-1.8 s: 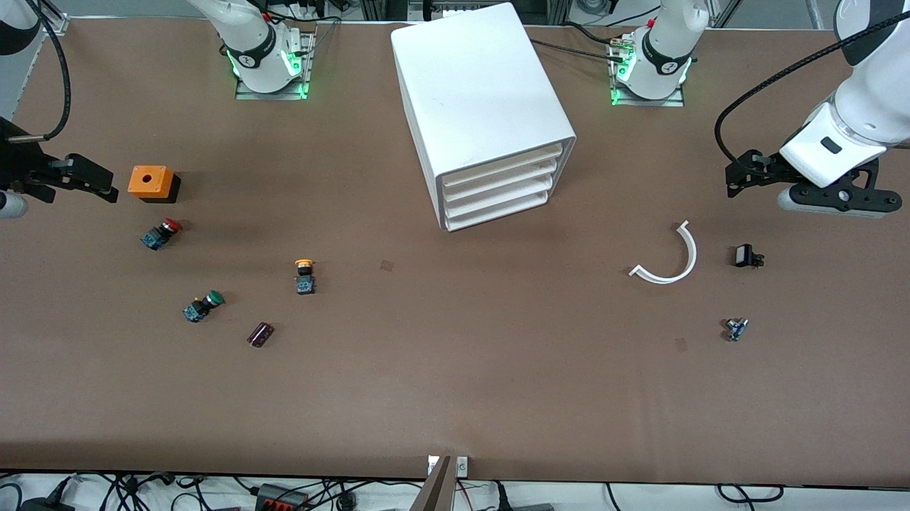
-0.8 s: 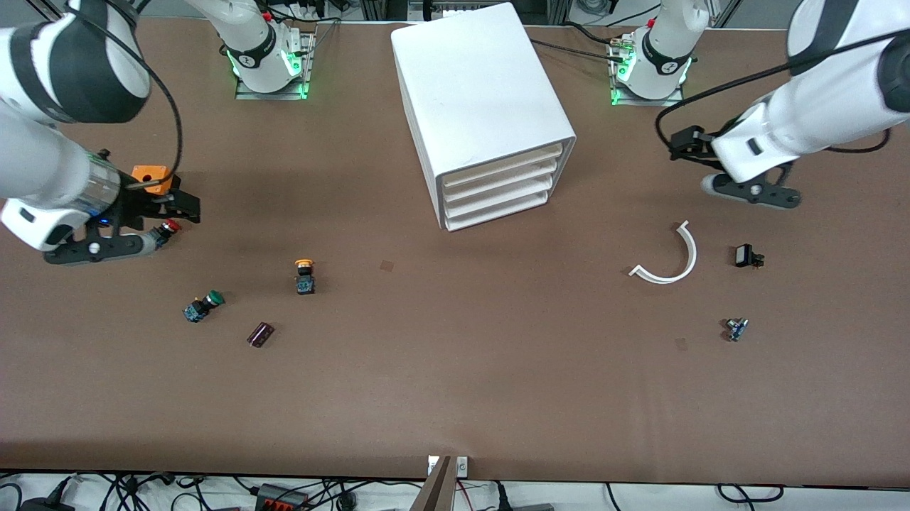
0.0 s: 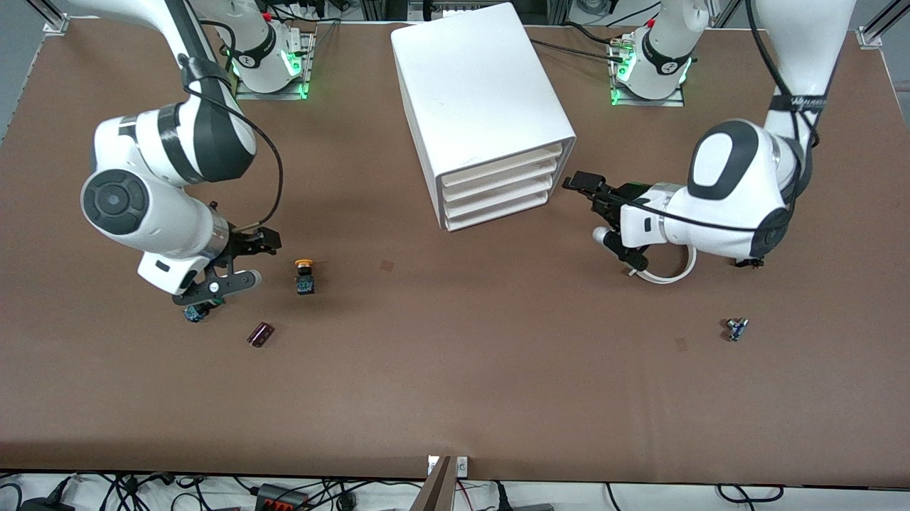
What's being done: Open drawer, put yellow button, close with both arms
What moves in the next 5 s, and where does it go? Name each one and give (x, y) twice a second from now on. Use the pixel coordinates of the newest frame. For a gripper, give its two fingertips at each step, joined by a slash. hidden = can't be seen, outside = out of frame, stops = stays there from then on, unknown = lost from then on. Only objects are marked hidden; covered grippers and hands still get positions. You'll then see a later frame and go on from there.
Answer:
yellow push button: (304, 275) (304, 275) (304, 275) (304, 275) (304, 278) (304, 282) hidden (374, 274) (415, 244) (462, 218) (490, 209)
white plastic drawer: (491, 128) (491, 128) (491, 128) (491, 128) (492, 133) (497, 145) (513, 186) stops
robot's left gripper: (564, 183)/(590, 205) (539, 170)/(552, 193) (525, 154)/(528, 175) (523, 158)/(524, 167) (523, 159)/(523, 163) (529, 175)/(529, 179) (550, 212)/(550, 216) (555, 210)/(563, 223) (593, 196)/(624, 201) (634, 212)/(676, 212) (633, 226)/(675, 225)
robot's right gripper: (224, 262)/(270, 251) (262, 279)/(303, 268) (278, 285)/(317, 276) (284, 282)/(321, 274) (290, 280)/(318, 273) (295, 288)/(311, 284) (282, 306)/(301, 301) (336, 289)/(356, 281) (407, 242)/(428, 235) (456, 207)/(477, 199) (479, 215)/(499, 207)

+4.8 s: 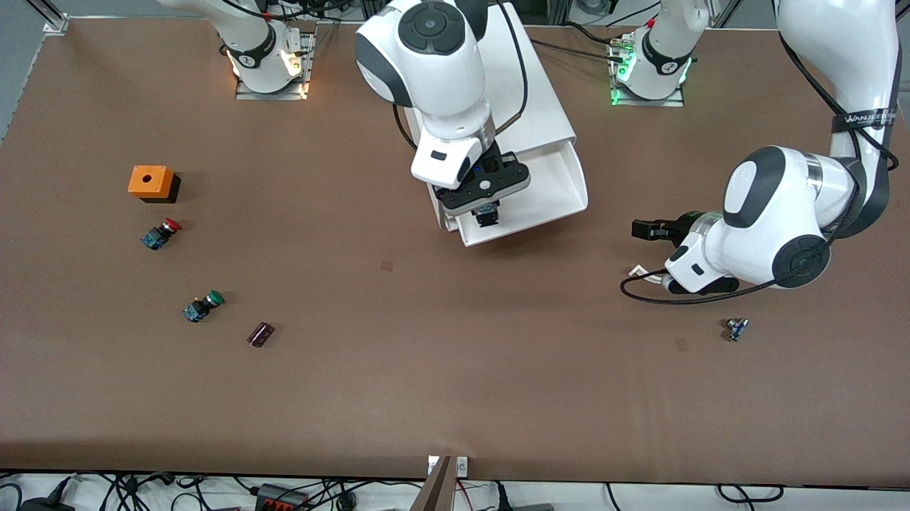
yellow push button: (485, 209) (498, 210) (504, 207) (508, 207) (509, 207) (509, 207) (509, 207) (509, 207) (509, 207) hidden hidden
white plastic drawer: (513, 189) (513, 189) (513, 189) (513, 189) (513, 189) (513, 189) (513, 189) (513, 189) (513, 189) (506, 168) (496, 143)
robot's left gripper: (636, 224)/(678, 223) (632, 226)/(674, 225) (632, 226)/(674, 225) (632, 226)/(674, 225) (632, 226)/(674, 225) (631, 228)/(673, 228) (580, 246)/(625, 245) (545, 249)/(588, 243) (521, 246)/(562, 237) (507, 224)/(548, 215) (496, 189)/(537, 183)
robot's right gripper: (473, 211)/(493, 203) (485, 214)/(504, 206) (494, 208)/(512, 201) (496, 208)/(514, 200) (487, 209)/(528, 193) (432, 229)/(483, 218) (293, 276)/(345, 276) (166, 292)/(218, 298) (68, 253)/(122, 260) (23, 214)/(82, 220) (39, 200)/(96, 205)

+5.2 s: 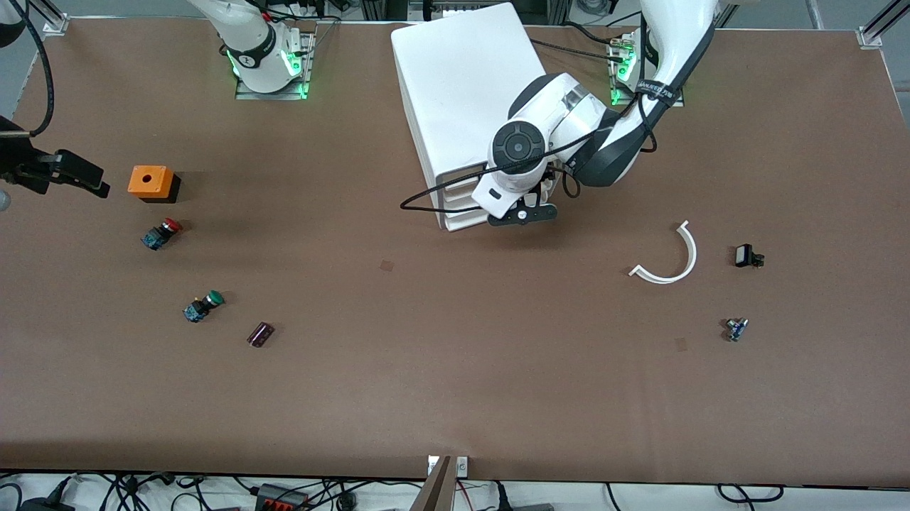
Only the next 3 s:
robot's left gripper: (494, 184)/(535, 178) (494, 182)/(535, 176) (548, 216)/(592, 208) (635, 222)/(686, 222) (708, 214)/(765, 223) (724, 218)/(779, 225) (720, 201)/(774, 208)

